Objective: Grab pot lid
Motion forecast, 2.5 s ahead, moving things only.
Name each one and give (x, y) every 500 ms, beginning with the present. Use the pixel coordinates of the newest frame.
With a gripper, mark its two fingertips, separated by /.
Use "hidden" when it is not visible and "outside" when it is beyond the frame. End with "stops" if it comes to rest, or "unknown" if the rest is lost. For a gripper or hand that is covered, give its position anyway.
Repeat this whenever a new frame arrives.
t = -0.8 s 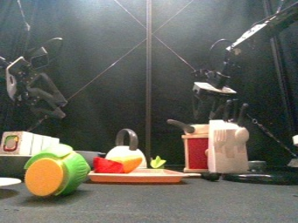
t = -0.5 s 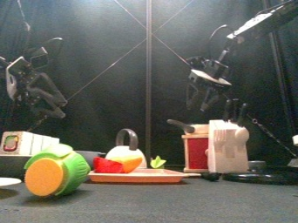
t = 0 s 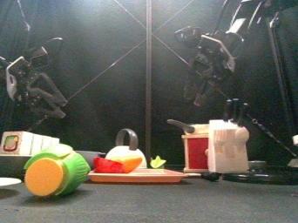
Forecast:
right gripper: (187, 98)/(198, 106) (226, 126)/(235, 131) (243, 147)/(254, 152) (256, 164)/(269, 169) (255, 166)/(265, 170) (255, 167)/(263, 171)

